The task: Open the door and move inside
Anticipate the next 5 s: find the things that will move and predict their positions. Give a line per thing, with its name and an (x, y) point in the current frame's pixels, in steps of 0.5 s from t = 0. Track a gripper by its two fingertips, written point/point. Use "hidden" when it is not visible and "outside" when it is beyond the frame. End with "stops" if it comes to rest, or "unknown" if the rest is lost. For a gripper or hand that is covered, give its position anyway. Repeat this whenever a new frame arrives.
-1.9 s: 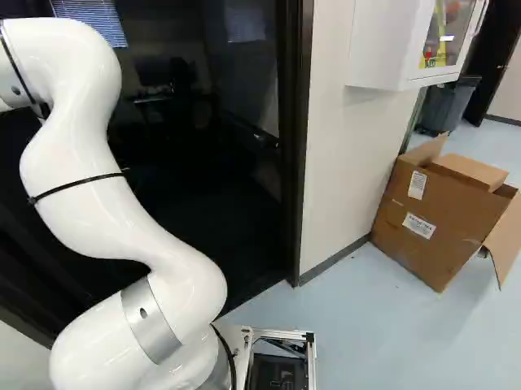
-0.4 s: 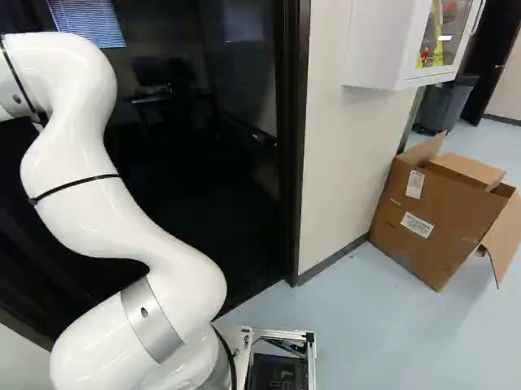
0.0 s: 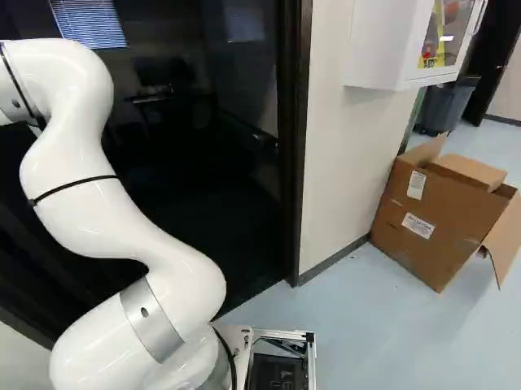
black robot gripper: (73, 151)/(104, 149) (78, 148)/(109, 146) (88, 145)/(119, 143) (101, 145)/(132, 143) (112, 147)/(143, 145) (123, 149)/(154, 147) (133, 151)/(164, 149) (144, 152)/(174, 151) (155, 154)/(186, 152) (167, 155)/(198, 154) (178, 156)/(209, 155)

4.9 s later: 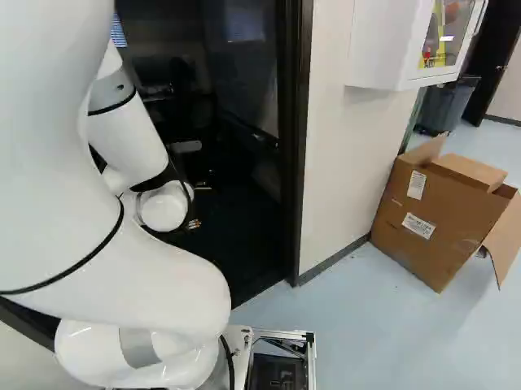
black robot gripper: (176, 156)/(207, 154) (187, 157)/(218, 155) (196, 158)/(227, 157) stops

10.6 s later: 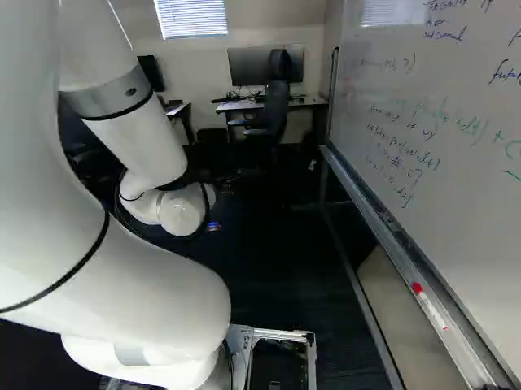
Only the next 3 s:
black robot gripper: (199, 158)/(230, 157) (199, 158)/(230, 157) (199, 158)/(230, 157) (200, 159)/(232, 158) (203, 160)/(235, 159) (207, 163)/(241, 163) (208, 164)/(242, 163)

